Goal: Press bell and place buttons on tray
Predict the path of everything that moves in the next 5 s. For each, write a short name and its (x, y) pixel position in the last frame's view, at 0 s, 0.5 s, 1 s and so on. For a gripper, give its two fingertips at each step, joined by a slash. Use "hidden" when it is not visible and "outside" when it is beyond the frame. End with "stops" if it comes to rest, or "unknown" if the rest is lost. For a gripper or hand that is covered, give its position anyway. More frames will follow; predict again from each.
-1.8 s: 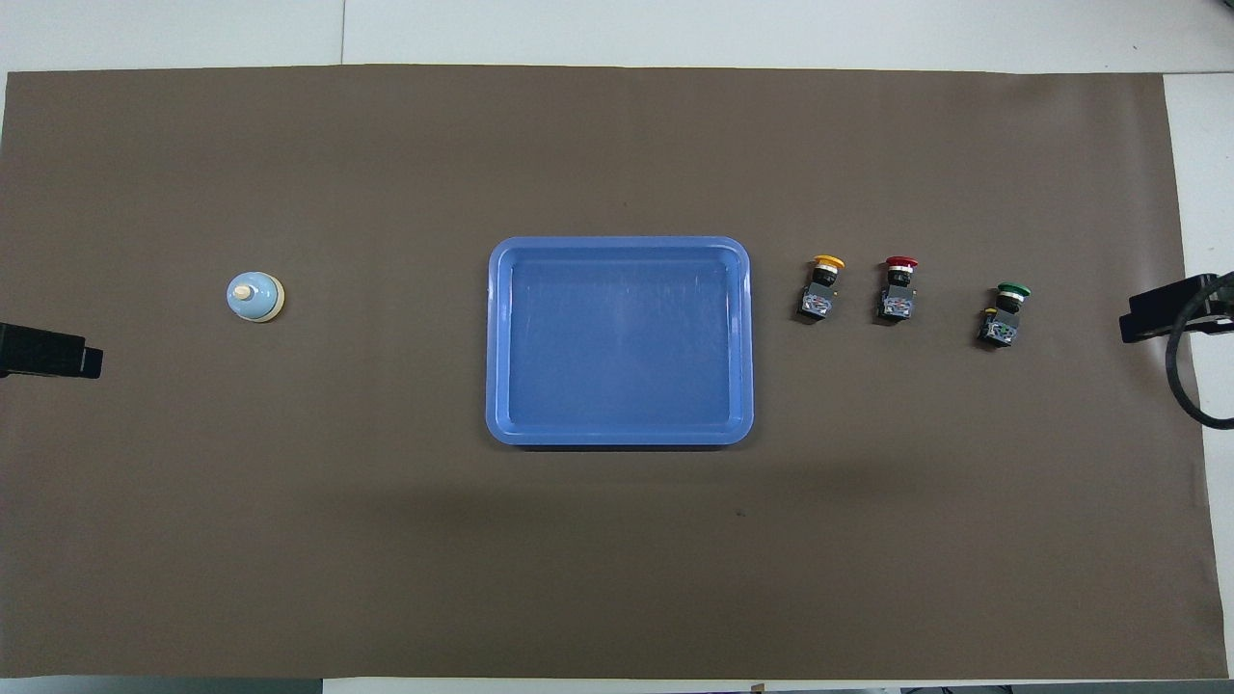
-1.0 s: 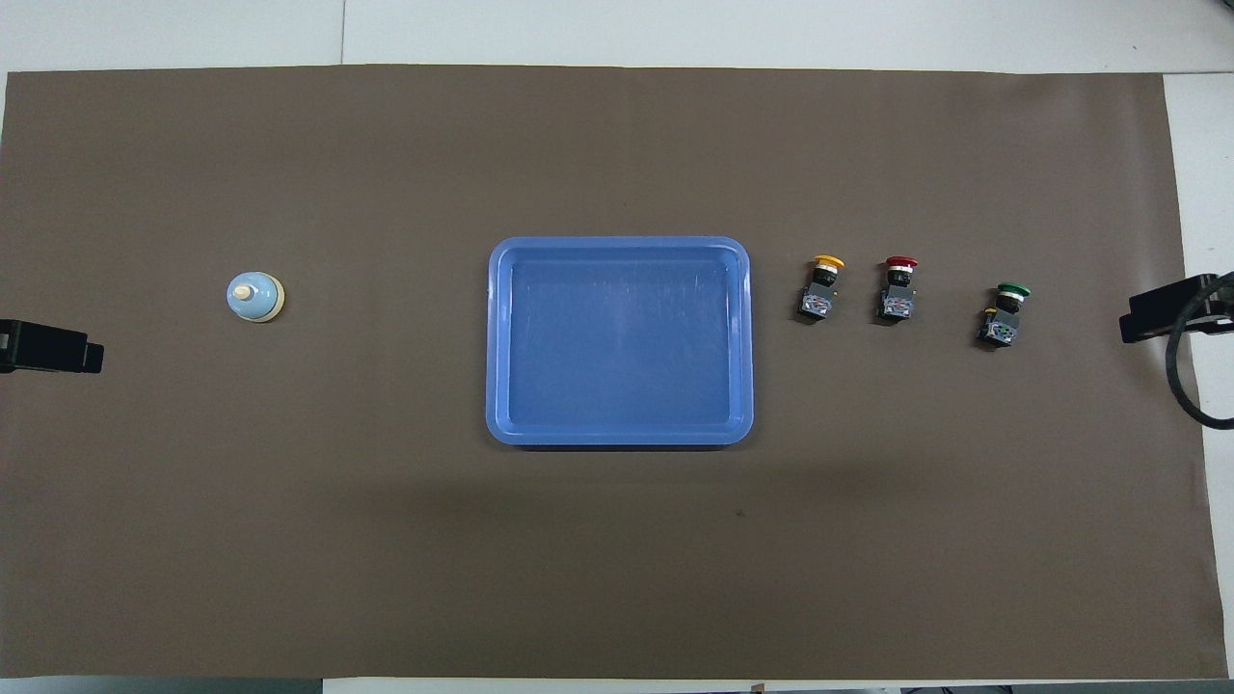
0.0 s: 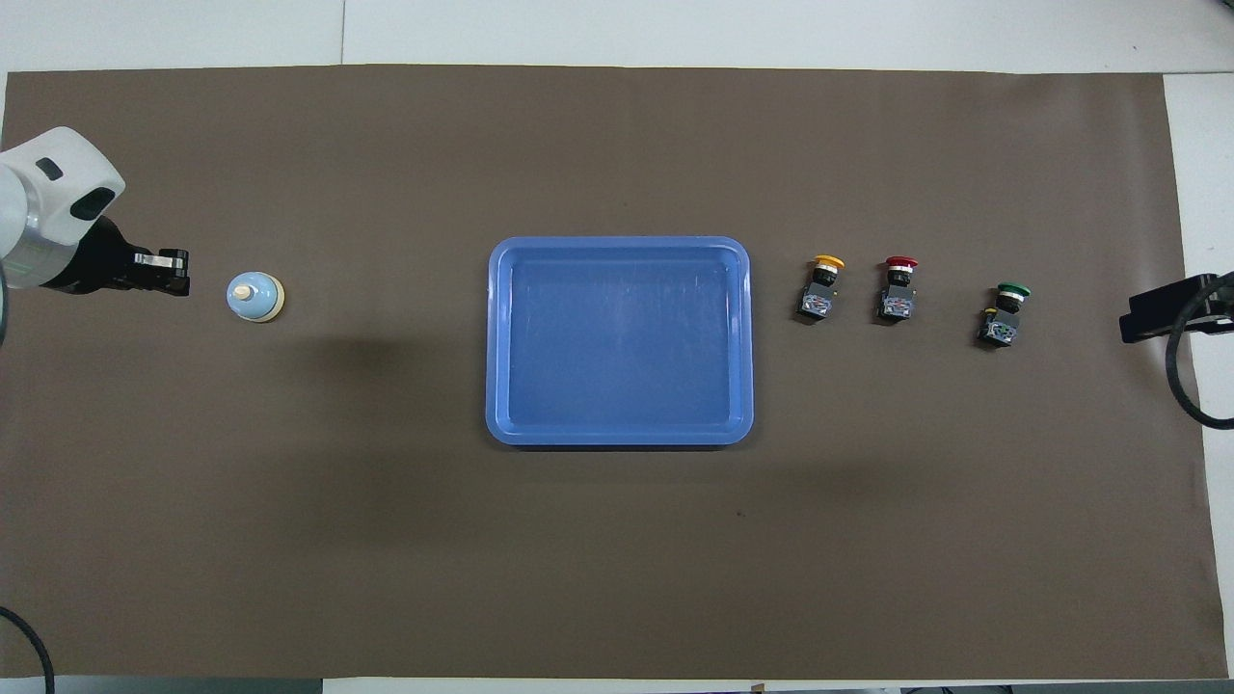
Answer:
robot's left gripper: (177, 282)/(176, 282) (219, 286)/(218, 286) (231, 282)/(231, 282) (242, 281)/(242, 281) (175, 269)/(174, 270) (95, 317)/(34, 320) (110, 358)/(11, 361) (106, 373)/(5, 375) (108, 373)/(7, 374) (90, 371)/outside (40, 389)/outside

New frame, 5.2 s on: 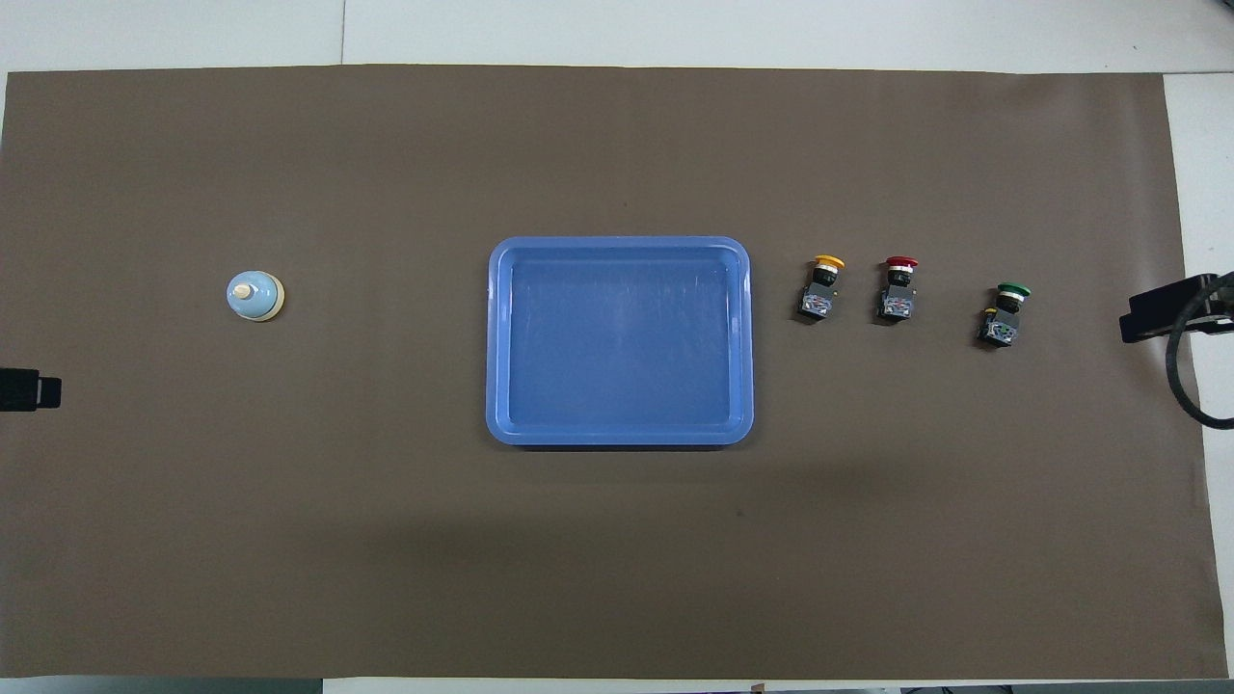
robot's right gripper: outside/(1133, 328) outside/(1133, 328) outside/(1133, 328) outside/(1133, 328) outside/(1133, 328) outside/(1133, 328) outside/(1134, 328) outside/(1125, 330) (1097, 322)/(1002, 319) (940, 321)/(862, 306) (889, 316)/(818, 301)

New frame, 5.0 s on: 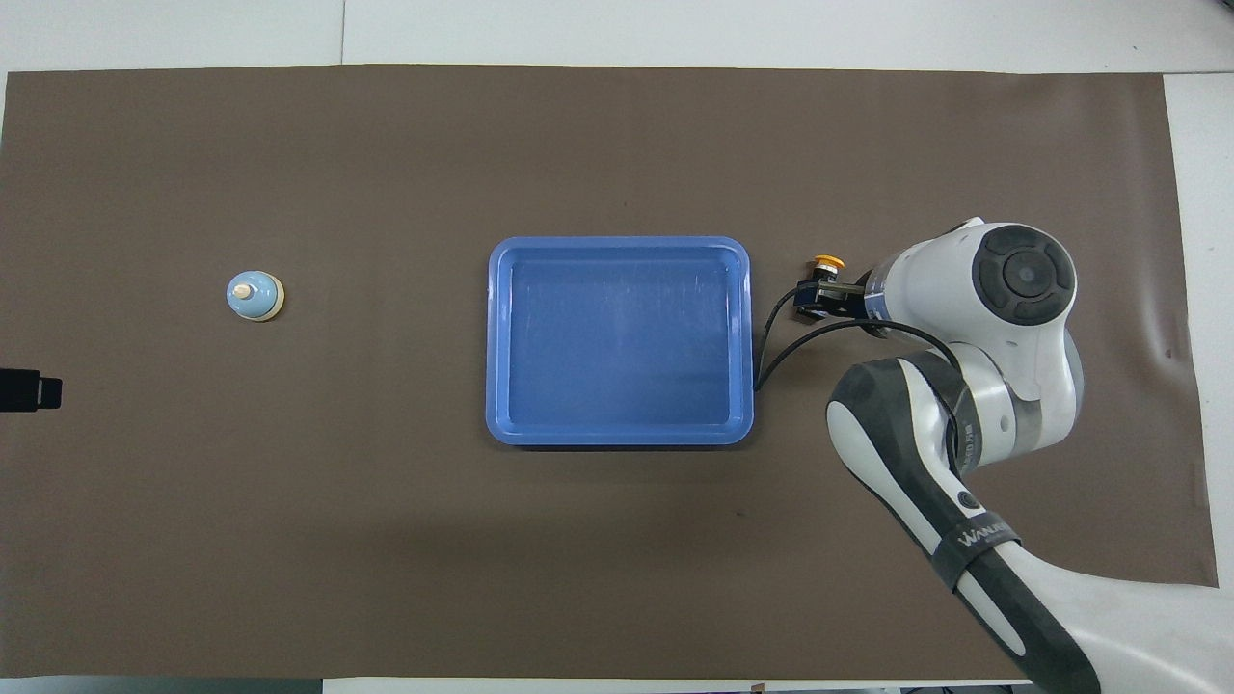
yellow push button: (821, 287) (821, 287) (821, 287) (821, 287) (821, 287) (821, 287) (821, 287) (820, 285) (779, 277) (692, 318) (681, 340)
robot's left gripper: (41, 390)/outside (41, 390)/outside (41, 390)/outside (41, 390)/outside (41, 390)/outside (46, 390)/outside (54, 377)/outside (119, 335)/(16, 331) (151, 351)/(52, 345) (166, 362)/(69, 355) (171, 366)/(74, 359)
robot's right gripper: (884, 316)/(814, 302) (848, 313)/(783, 296) (844, 308)/(782, 287) (840, 308)/(781, 284) (842, 307)/(785, 284) (843, 305)/(792, 283) (840, 304)/(794, 285) (828, 298)/(801, 287) (800, 286)/(771, 276) (706, 326)/(675, 320) (694, 353)/(665, 348)

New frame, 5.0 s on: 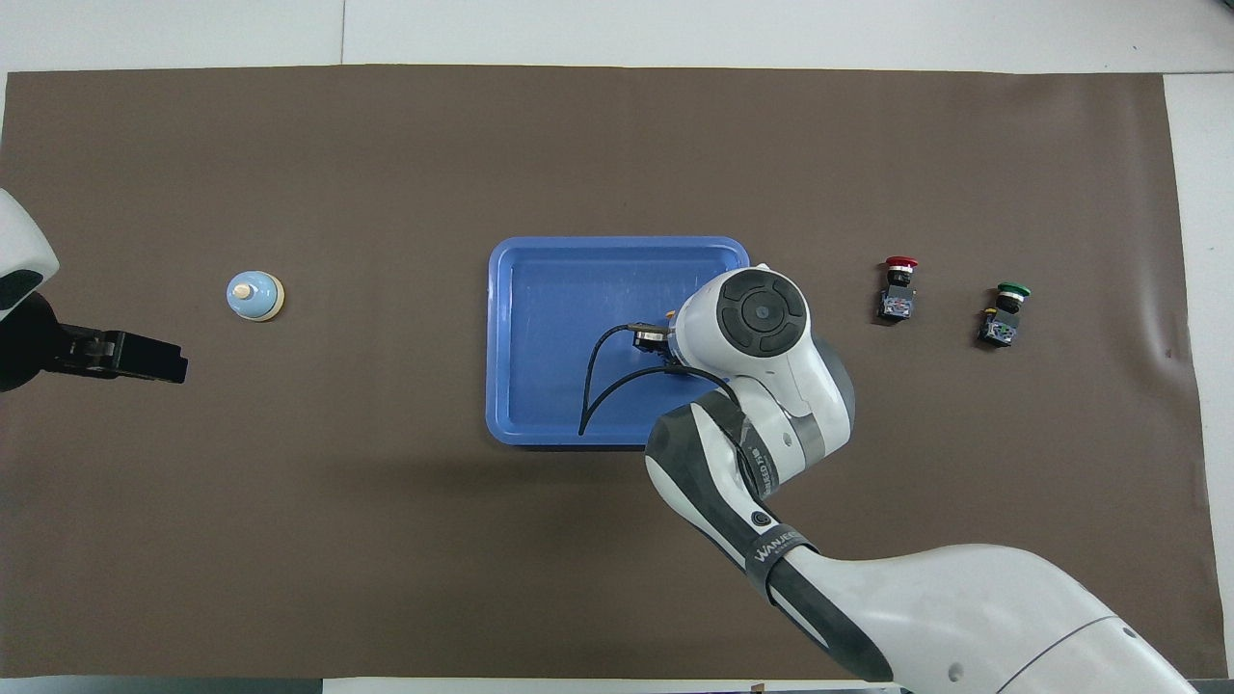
red push button: (898, 289) (898, 289) hidden (898, 289) (898, 289) (898, 289) (896, 289) (855, 278) (717, 283) (612, 334) (614, 343)
robot's right gripper: (694, 353)/(665, 348) (702, 354)/(662, 344) (798, 314)/(730, 286) (936, 298)/(868, 274) (931, 306)/(866, 288) (918, 307)/(864, 291) (903, 305)/(875, 298) (872, 290)/(843, 284) (726, 307)/(694, 300) (629, 352)/(599, 345) (630, 355)/(601, 349)

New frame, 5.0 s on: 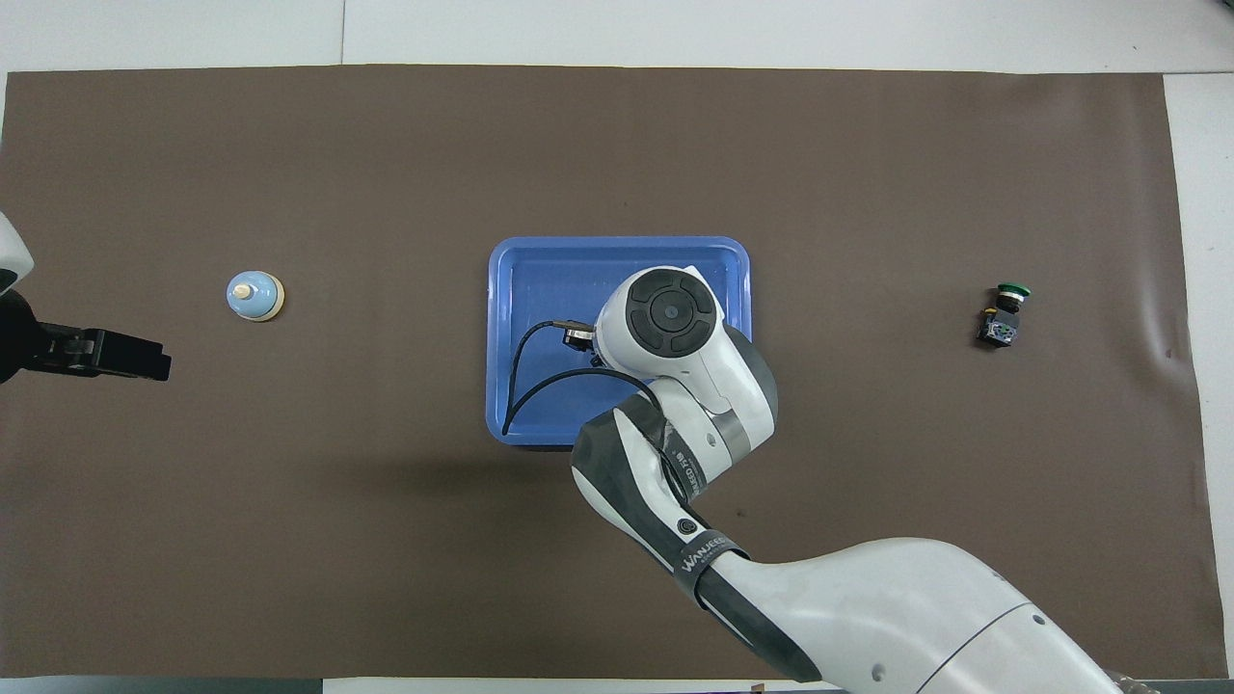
green push button: (1005, 316) (1005, 316) (1005, 316) hidden hidden (1005, 316) (1003, 315) (1001, 314) (993, 306) (943, 295) (794, 287)
robot's right gripper: (630, 354)/(601, 348) (637, 363)/(604, 356) (664, 352)/(598, 329) (864, 286)/(792, 257) (1010, 305)/(942, 274) (1032, 330)/(968, 301) (1023, 332)/(960, 304) (1012, 333)/(963, 311) (998, 325)/(971, 313) (970, 303)/(940, 293) (765, 318)/(733, 311)

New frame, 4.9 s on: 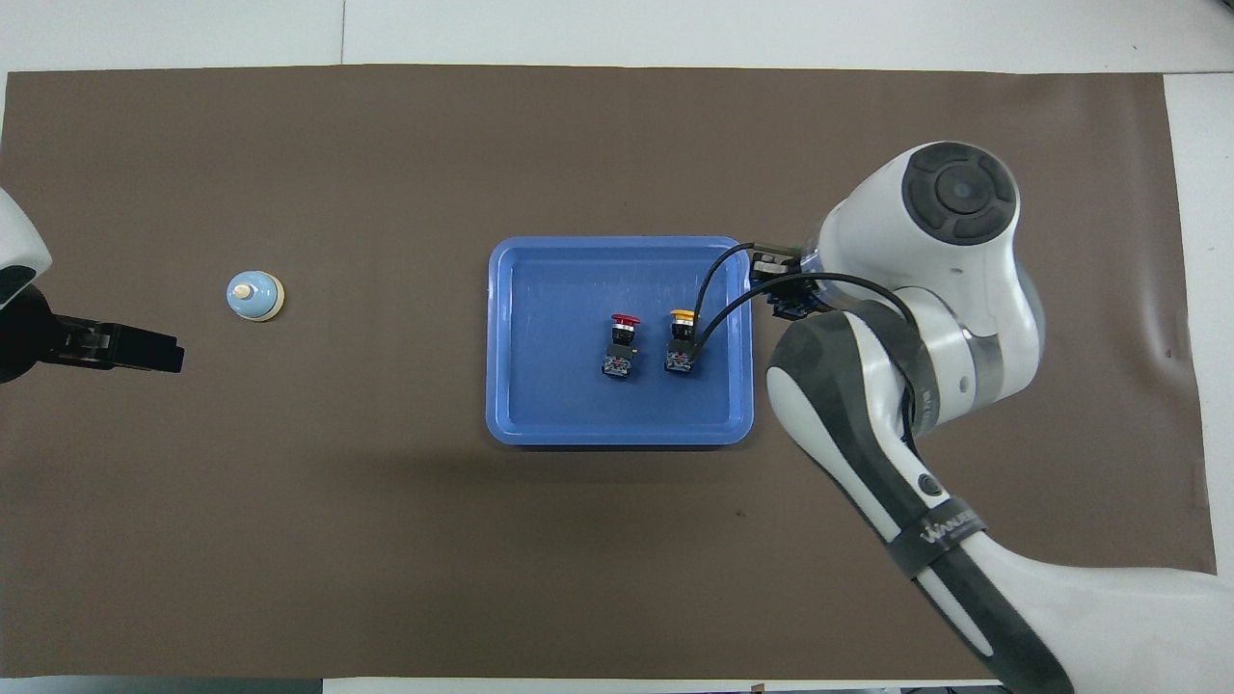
green push button: (794, 287) hidden hidden hidden hidden (555, 360) stops
robot's left gripper: (167, 355)/(70, 347) (167, 355)/(69, 347) (158, 354)/(78, 348) (123, 329)/(122, 329) (192, 288)/(192, 288) (211, 273)/(211, 273) (213, 273)/(213, 273) (207, 270)/(206, 270) (221, 274)/(220, 274) (239, 288)/(238, 288) (244, 285)/(243, 285)
robot's right gripper: (808, 302)/(776, 294) (638, 350)/(606, 342) (568, 374)/(539, 369) (571, 373)/(543, 369) (592, 372)/(539, 364) (676, 317)/(603, 294) (912, 264)/(823, 248) (1110, 280)/(1008, 280) (1211, 328)/(1088, 330) stops

